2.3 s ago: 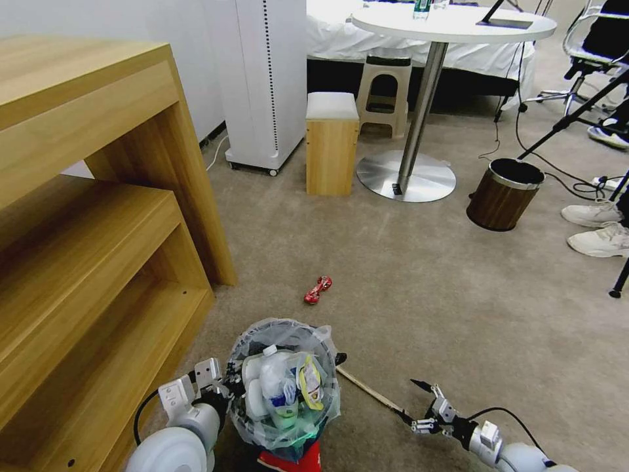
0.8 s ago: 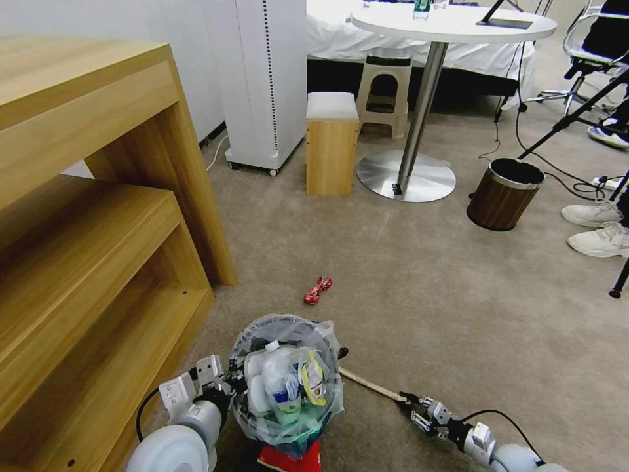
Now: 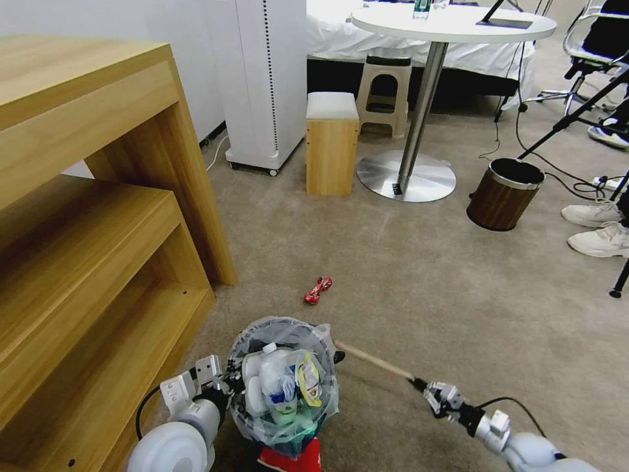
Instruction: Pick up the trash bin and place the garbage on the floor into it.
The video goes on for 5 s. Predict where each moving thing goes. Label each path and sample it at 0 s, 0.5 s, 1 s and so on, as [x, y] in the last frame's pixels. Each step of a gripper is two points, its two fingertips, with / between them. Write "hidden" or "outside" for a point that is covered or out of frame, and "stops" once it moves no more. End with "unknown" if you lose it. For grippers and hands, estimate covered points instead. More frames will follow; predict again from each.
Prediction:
wooden stick: [375, 362] [382, 320] [363, 295] [332, 290] [309, 298] [292, 308] [275, 318] [262, 327] [265, 336] [267, 344] [269, 351]
robot's right gripper: [407, 379]/[407, 379] [427, 338]/[427, 338] [400, 309]/[400, 309] [377, 305]/[377, 305] [360, 313]/[360, 314] [336, 326]/[336, 326] [320, 328]/[320, 329] [311, 338]/[311, 338] [310, 346]/[310, 346] [321, 344]/[315, 367] [345, 338]/[331, 382]

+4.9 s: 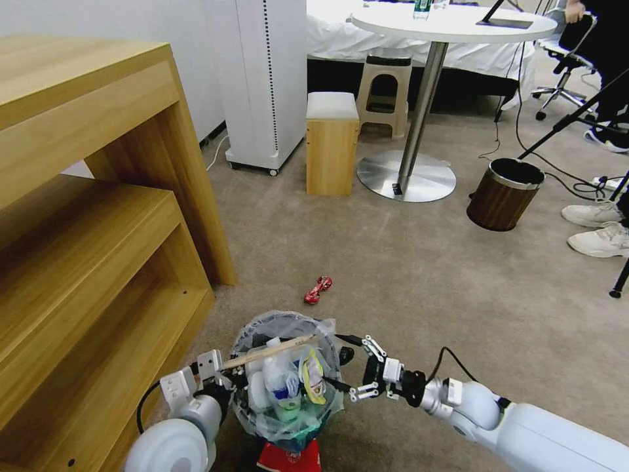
trash bin with plastic liner: [288, 382] [286, 382] [285, 382] [283, 383] [284, 383] [288, 384] [258, 361] [220, 357] stops
wooden stick: [269, 351] [268, 352] [266, 352] [264, 353] [263, 354] [267, 355] [239, 333] [200, 330] stops
robot's left gripper: [244, 364]/[244, 364] [238, 365]/[238, 365] [238, 365]/[238, 365] [241, 365]/[241, 365] [241, 367]/[241, 367] [244, 368]/[244, 368] [219, 349]/[220, 349] [179, 349]/[180, 349] stops
robot's right gripper: [341, 338]/[327, 382] [372, 297]/[350, 332] [434, 257]/[398, 277] [434, 306]/[405, 330] [417, 347]/[402, 383] [409, 353]/[396, 379] [391, 354]/[379, 378] [384, 349]/[372, 369] [384, 347]/[371, 369] [362, 371]/[354, 399] [336, 387]/[333, 415]

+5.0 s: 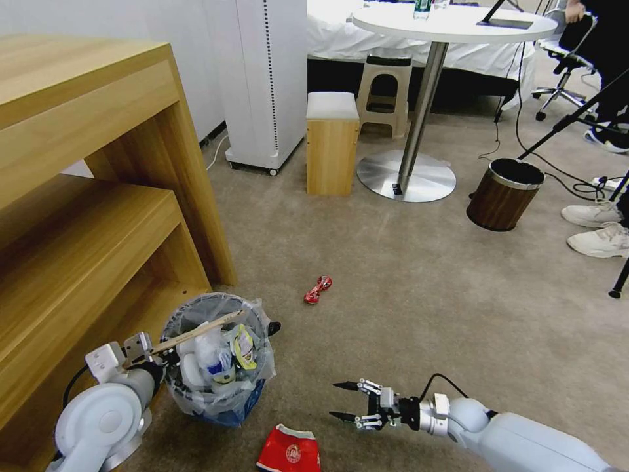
trash bin with plastic liner: [218, 358] [222, 357] [226, 355] [228, 354] [229, 353] [230, 352] [232, 354] [234, 359] [239, 364] [244, 366] [249, 366]
wooden stick: [197, 331] [200, 330] [202, 328] [204, 327] [205, 326] [207, 326] [209, 328] [212, 331] [217, 336] [223, 337] [227, 337]
flattened red paper cup: [291, 452] [291, 452] [291, 452] [291, 452] [290, 451] [290, 451] [306, 426] [329, 385] [333, 341] [311, 319] [286, 322]
robot's left gripper: [176, 351]/[176, 351] [180, 349]/[180, 349] [183, 348]/[183, 348] [186, 347]/[186, 347] [186, 346]/[186, 346] [187, 345]/[187, 344] [190, 345]/[190, 345] [192, 350]/[192, 350] [197, 353]/[197, 353] [201, 355]/[201, 355] [206, 354]/[207, 354]
robot's right gripper: [336, 387]/[333, 415] [329, 395]/[327, 422] [322, 402]/[321, 425] [300, 416]/[299, 440] [292, 425]/[291, 449] [301, 434]/[301, 444] [308, 436]/[308, 437] [347, 377]/[347, 378] [359, 334]/[359, 334] [335, 305]/[335, 305] [304, 315]/[304, 316]

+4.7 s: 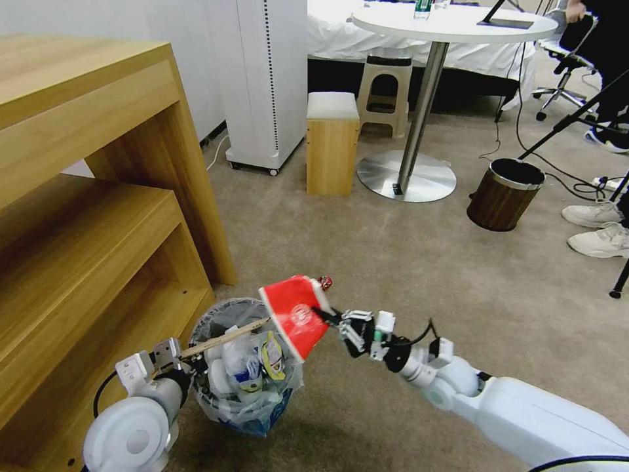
trash bin with plastic liner: [246, 366] [249, 365] [251, 364] [252, 365] [253, 366] [251, 369] [251, 366] [254, 355] [257, 346] [254, 349] [250, 352]
wooden stick: [225, 336] [228, 336] [229, 335] [230, 336] [232, 337] [230, 338] [231, 335] [233, 326] [234, 317] [232, 320] [230, 323]
flattened red paper cup: [296, 316] [277, 324] [263, 337] [262, 352] [263, 350] [263, 349] [265, 347] [268, 339] [271, 333] [268, 336] [266, 340]
robot's left gripper: [204, 355]/[204, 355] [207, 353]/[207, 353] [207, 351]/[207, 351] [209, 353]/[209, 353] [211, 354]/[211, 354] [208, 357]/[209, 357] [207, 354]/[207, 353] [213, 341]/[213, 341] [213, 332]/[213, 332] [210, 336]/[210, 336] [207, 342]/[207, 342]
robot's right gripper: [314, 310]/[314, 310] [301, 317]/[301, 317] [277, 330]/[277, 331] [277, 339]/[277, 339] [283, 327]/[273, 348] [305, 286]/[283, 322] [402, 236]/[369, 251] [570, 259]/[517, 256] [585, 293]/[528, 287] [523, 293]/[473, 296] [525, 290]/[474, 292]

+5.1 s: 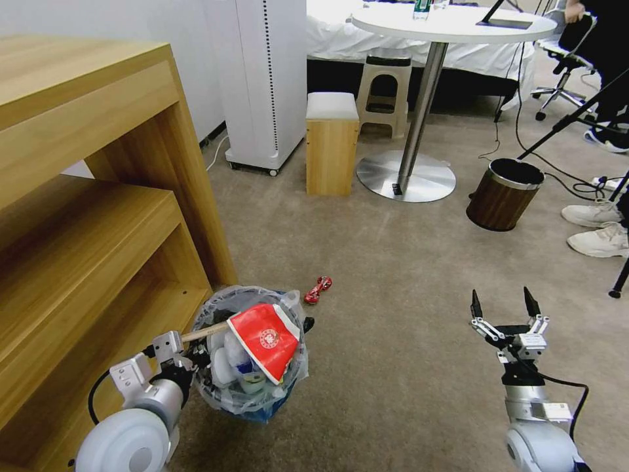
trash bin with plastic liner: [250, 353] [246, 353] [242, 352] [241, 354] [244, 356] [249, 358] [255, 361] [262, 364] stops
wooden stick: [230, 324] [226, 324] [222, 324] [221, 325] [223, 327] [228, 329] [235, 333] [241, 336] stops
flattened red paper cup: [265, 340] [261, 339] [256, 339] [256, 339] [258, 341] [262, 343] [268, 346] [275, 350] stops
twisted red wrapper: [317, 290] [318, 296] [318, 302] [318, 306] [319, 325] [320, 337] stops
robot's left gripper: [207, 341]/[207, 341] [198, 342]/[198, 342] [196, 341]/[196, 340] [199, 343]/[199, 343] [200, 344]/[200, 344] [203, 347]/[203, 347] [210, 351]/[210, 351] [219, 353]/[219, 353] stops
robot's right gripper: [525, 290]/[474, 293] [526, 292]/[474, 294] [524, 289]/[473, 291] [522, 290]/[472, 293] [522, 292]/[472, 294] [510, 286]/[462, 291] [453, 275]/[418, 291] [426, 295]/[402, 319] [417, 295]/[392, 315] [388, 301]/[365, 319] [350, 317]/[330, 335]

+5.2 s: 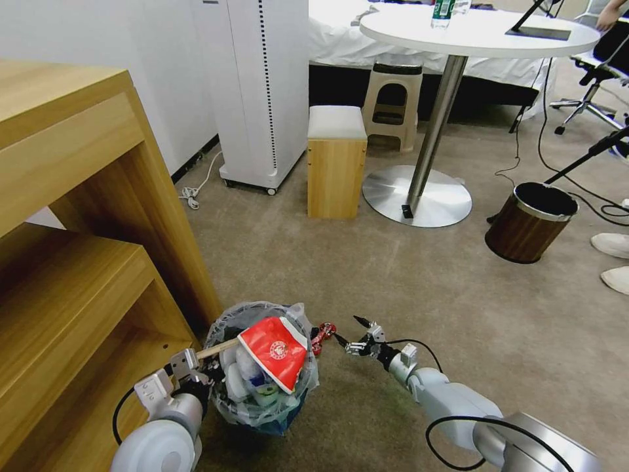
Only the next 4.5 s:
trash bin with plastic liner: [262, 367] [262, 370] [262, 368] [260, 366] [261, 366] [261, 364] [260, 362] [260, 363] [257, 365] [251, 374]
twisted red wrapper: [320, 339] [320, 339] [320, 339] [320, 339] [321, 339] [322, 337] [321, 338] [318, 342] [316, 343] [334, 345]
robot's right gripper: [356, 317]/[336, 334] [356, 309]/[335, 323] [354, 308]/[330, 325] [342, 317]/[321, 336] [343, 325]/[321, 342] [344, 327]/[325, 342] [339, 332]/[328, 340] [331, 335]/[330, 335] [331, 332]/[330, 332] [349, 331]/[348, 332]

